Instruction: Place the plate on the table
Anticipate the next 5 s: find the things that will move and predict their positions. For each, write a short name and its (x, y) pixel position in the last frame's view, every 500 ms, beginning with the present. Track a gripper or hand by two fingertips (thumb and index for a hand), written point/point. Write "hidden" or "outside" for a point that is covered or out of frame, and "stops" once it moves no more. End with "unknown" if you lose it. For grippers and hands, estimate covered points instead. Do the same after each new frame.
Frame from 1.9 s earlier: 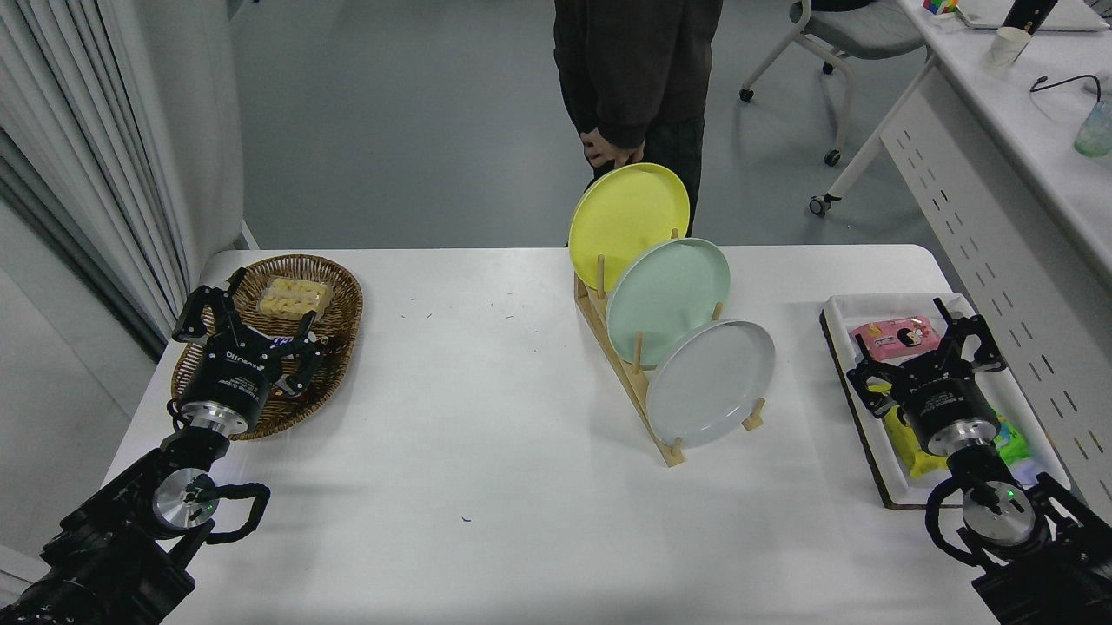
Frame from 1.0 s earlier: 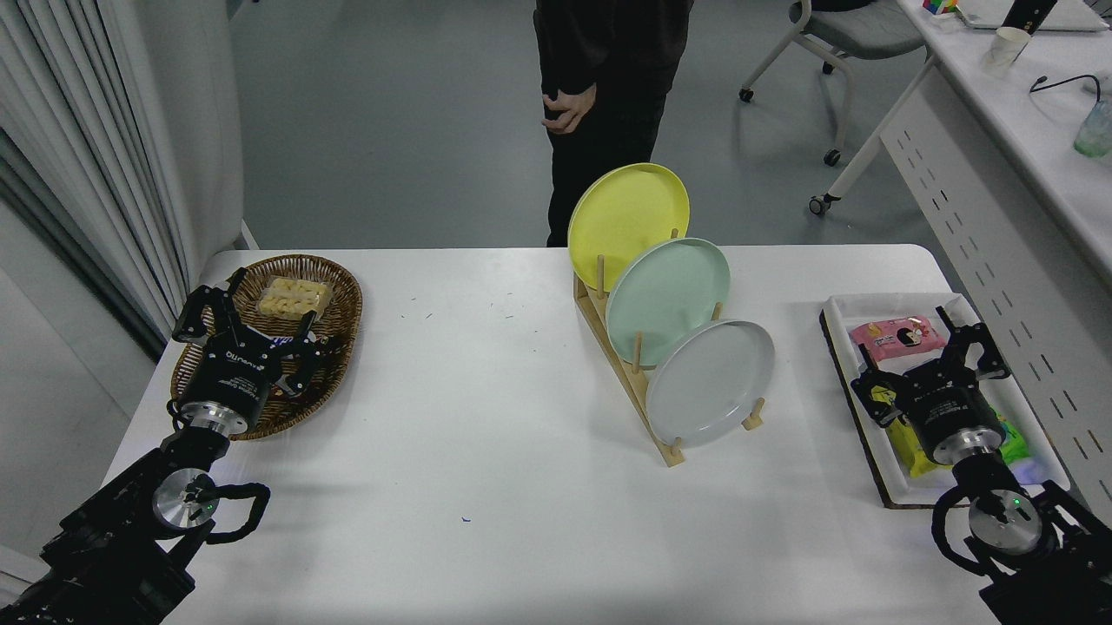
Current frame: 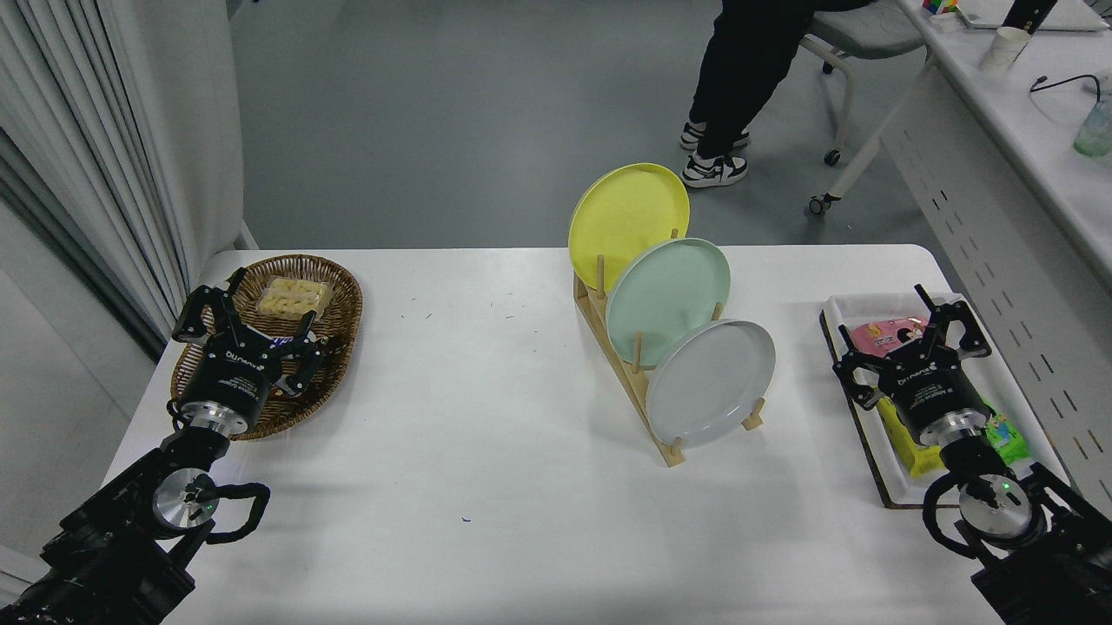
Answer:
robot's right gripper: (923, 290)/(853, 326) (940, 261)/(870, 303) (939, 236)/(873, 286) (927, 210)/(872, 273) (897, 224)/(862, 294) (884, 233)/(857, 305) (876, 231)/(854, 304) (853, 241)/(846, 318) (842, 245)/(839, 322) (840, 254)/(840, 331) (833, 251)/(835, 328)

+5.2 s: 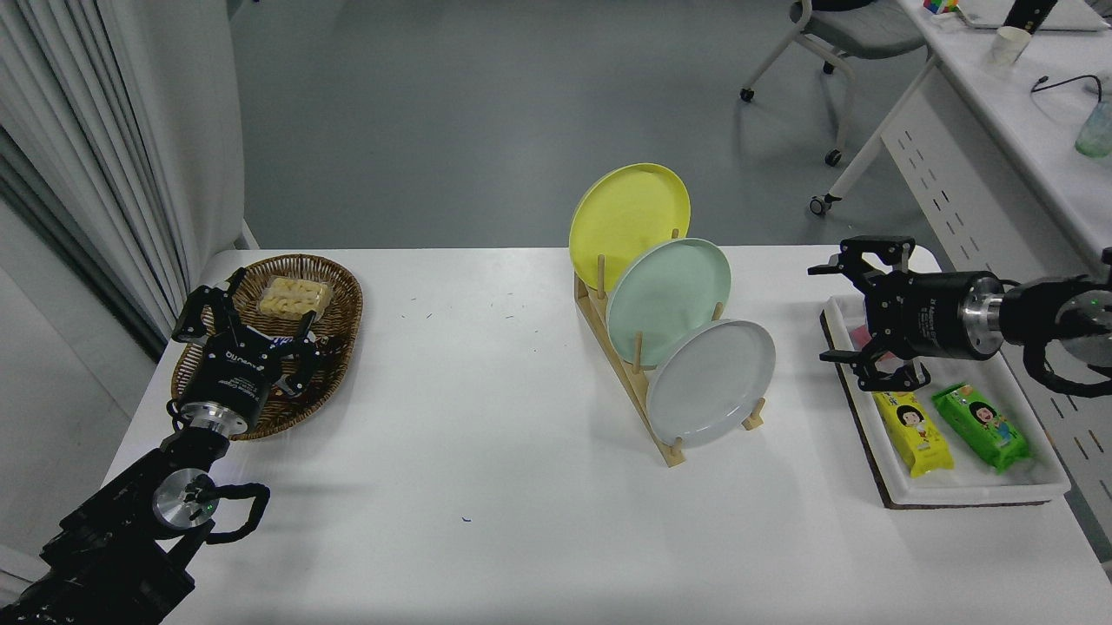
robot's right gripper: (820, 262)/(826, 340) (809, 266)/(816, 344) (787, 256)/(796, 333) (767, 245)/(777, 320) (753, 256)/(769, 329) (737, 254)/(756, 326) (724, 271)/(741, 344) (726, 275)/(739, 349) (724, 274)/(736, 348) (725, 273)/(738, 346) (725, 278)/(736, 338)

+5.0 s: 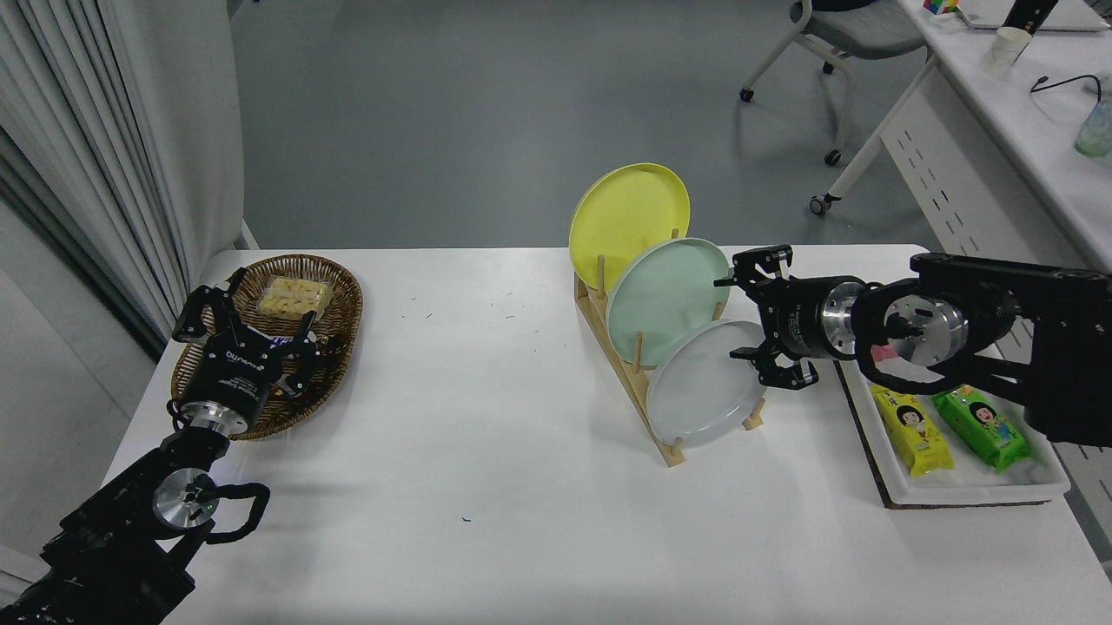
robot's right gripper: (726, 278)/(736, 338) (708, 288)/(716, 341) (703, 292)/(709, 335) (712, 289)/(718, 330) (720, 292)/(725, 330) (722, 293)/(725, 329) (722, 296)/(724, 329) (716, 298)/(717, 327) stops

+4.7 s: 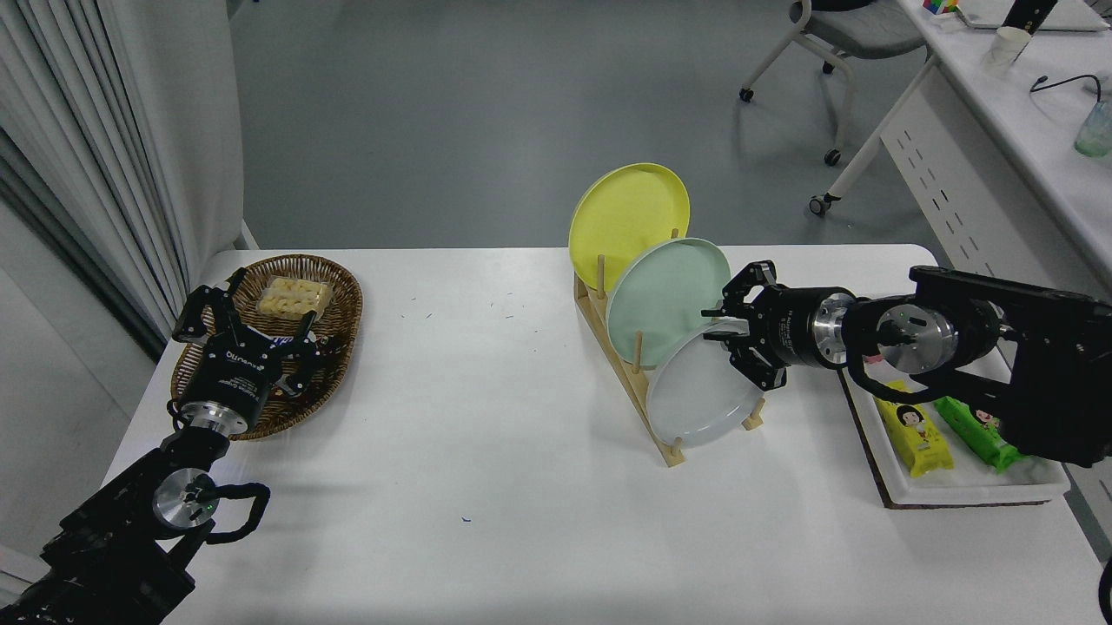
grey plate: (711, 384) (711, 384) (711, 384) (711, 384) (711, 384) (711, 384) (710, 384) (708, 384) (708, 382) (713, 374) (728, 341)
robot's right gripper: (712, 305)/(714, 326) (712, 304)/(713, 322) (712, 307)/(713, 322) (714, 309)/(715, 322) (714, 310)/(715, 321) (715, 313)/(716, 320) (716, 313)/(716, 318) (717, 313)/(718, 316) (717, 310)/(717, 310) (720, 298)/(720, 298) (730, 268)/(730, 268)

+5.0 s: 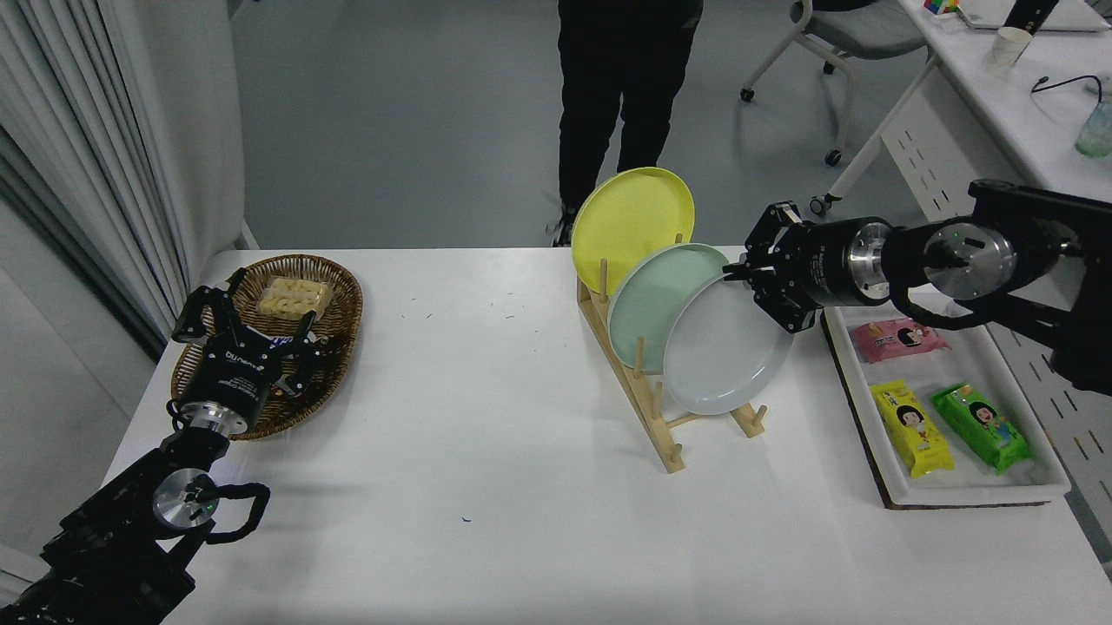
grey plate: (728, 342) (738, 305) (718, 240) (697, 226) (676, 234) (647, 253) (625, 276) (610, 300) (590, 320) (545, 364) (546, 399)
left hand: outside outside (559, 151)/(551, 163) (541, 172)/(532, 183) (557, 191)/(548, 198) (548, 185)/(541, 190) outside outside (537, 3)/(546, 12) outside outside
right hand: outside (620, 69)/(629, 76) (672, 79)/(682, 78) (692, 105)/(701, 106) outside outside outside (643, 5)/(653, 12) outside outside (791, 9)/(792, 19)
robot's right gripper: (730, 269)/(730, 269) (743, 227)/(743, 227) (733, 131)/(733, 131) (704, 118)/(704, 118) (688, 133)/(688, 133) (658, 138)/(658, 138) (645, 174)/(645, 174) (616, 212)/(616, 212) (608, 226)/(608, 226) (556, 270)/(556, 270) (561, 325)/(561, 325)

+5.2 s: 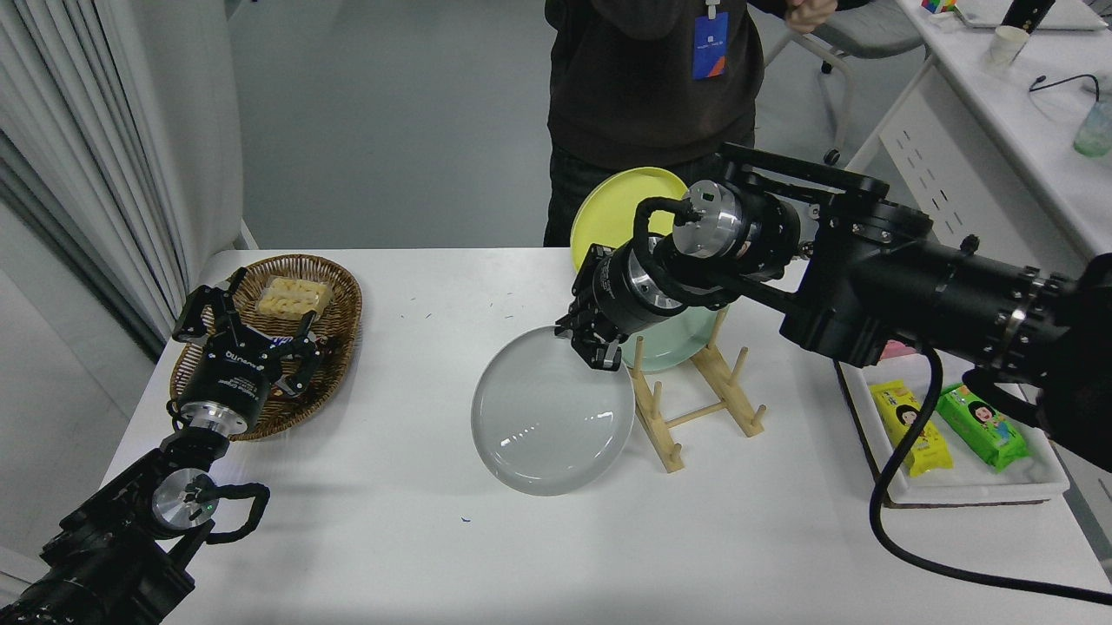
grey plate: (553, 411) (535, 405) (554, 420) (544, 454) (537, 486) (538, 500) (539, 500) (542, 496) (545, 494) (546, 500) (547, 504)
left hand: outside outside (596, 5)/(603, 14) outside (387, 167)/(381, 181) (578, 51)/(583, 66) (659, 2)/(664, 14) outside (580, 30)/(587, 47) outside outside
right hand: (791, 9)/(792, 19) outside outside outside (659, 168)/(671, 170) (665, 124)/(677, 123) (710, 50)/(720, 53) (738, 23)/(747, 30) outside outside outside
robot's right gripper: (566, 328)/(566, 328) (558, 324)/(558, 324) (582, 336)/(582, 336) (575, 377)/(575, 377) (568, 407)/(568, 407) (571, 427)/(571, 427) (572, 427)/(572, 427) (575, 425)/(575, 425) (578, 411)/(574, 424) (582, 389)/(570, 434) (568, 350)/(563, 419)

